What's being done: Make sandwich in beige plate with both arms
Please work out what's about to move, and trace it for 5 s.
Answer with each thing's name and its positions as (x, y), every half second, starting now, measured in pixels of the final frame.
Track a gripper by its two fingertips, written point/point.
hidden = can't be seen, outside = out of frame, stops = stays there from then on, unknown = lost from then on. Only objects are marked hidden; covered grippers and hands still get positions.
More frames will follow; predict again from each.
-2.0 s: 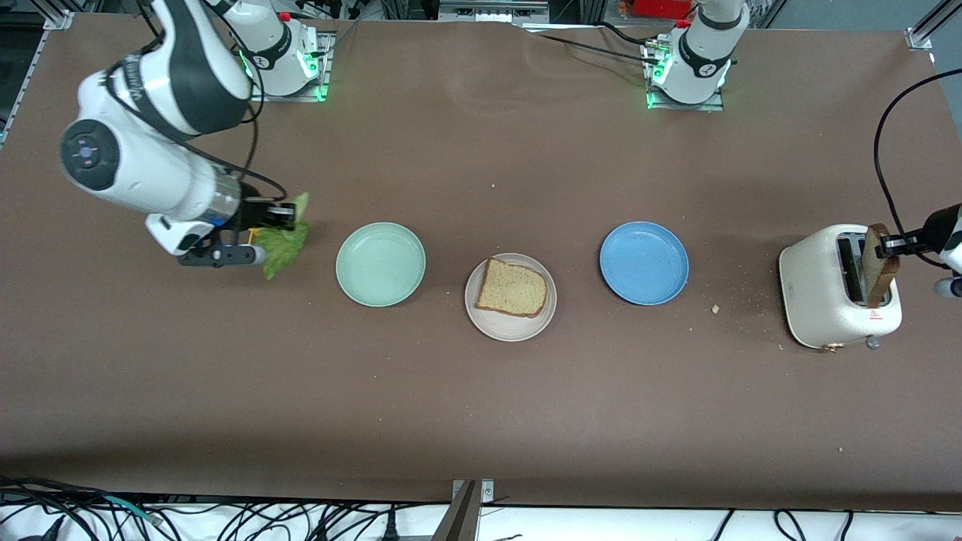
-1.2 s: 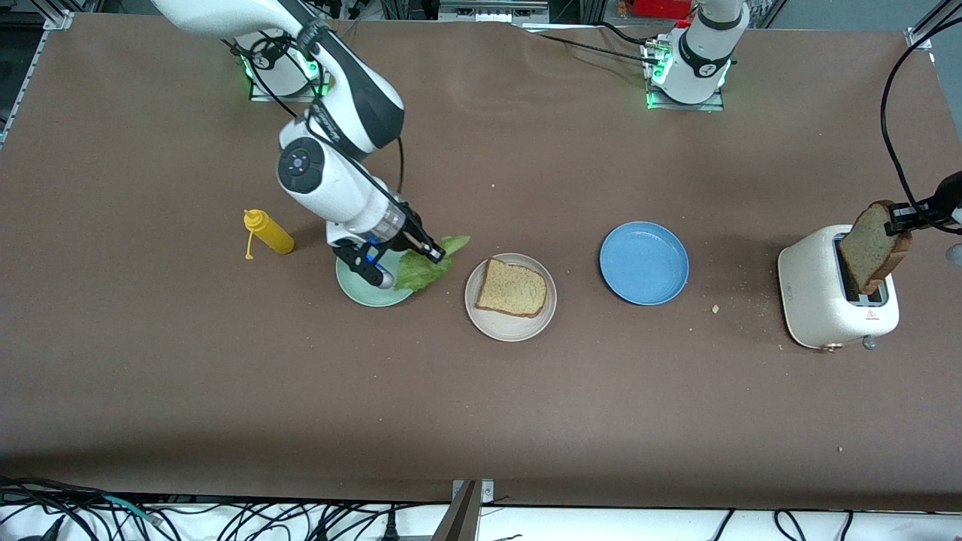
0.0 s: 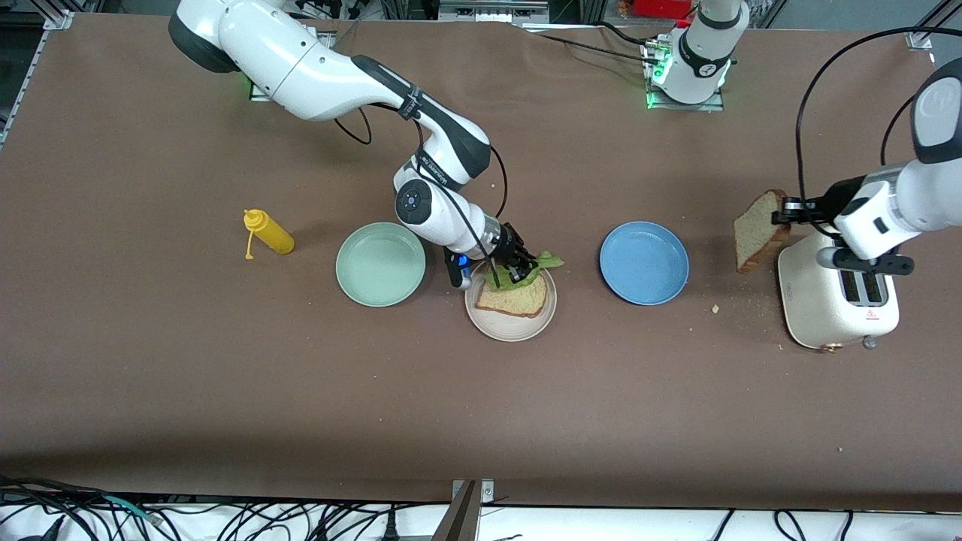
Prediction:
green lettuce leaf: (522, 272) (506, 273) (499, 283) stops
bread slice: (761, 230) (699, 225) (643, 222) (610, 222) (591, 229) (577, 244) (559, 255) (529, 264) (511, 271) (501, 277) (495, 282)
robot's left gripper: (771, 217)/(776, 218) (711, 216)/(715, 217) (651, 215)/(654, 216) (624, 217)/(626, 218) (604, 225)/(606, 225) (592, 242)/(595, 242) (575, 249)/(577, 250) (542, 258)/(544, 259) (520, 263)/(523, 263) (511, 269)/(513, 269) (507, 275)/(511, 276)
robot's right gripper: (532, 263)/(533, 267) (519, 260)/(521, 264) (507, 264)/(513, 277) (495, 247)/(511, 282) (443, 218)/(470, 253) (292, 195)/(336, 216) (152, 206)/(202, 211) (104, 230)/(160, 234) (92, 232)/(149, 236) (98, 221)/(155, 224) (100, 221)/(157, 224)

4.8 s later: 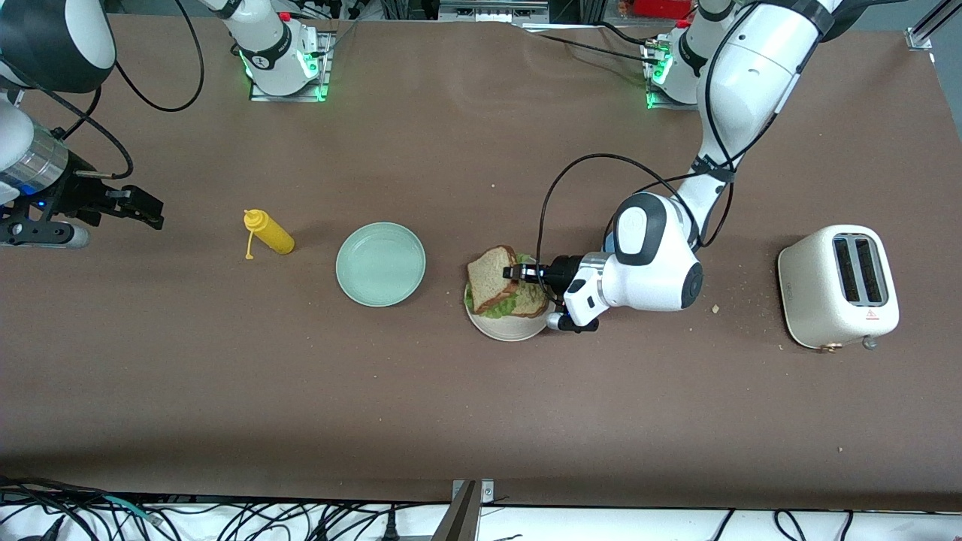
robot's left gripper: (504, 271)/(507, 272) (509, 280)/(527, 286) (525, 292)/(552, 300) (562, 308)/(591, 318) (622, 313)/(654, 325) (686, 294)/(723, 309) (735, 251)/(783, 263) (791, 203)/(845, 213) (813, 177)/(871, 183) (809, 156)/(869, 162) (811, 145)/(873, 152)

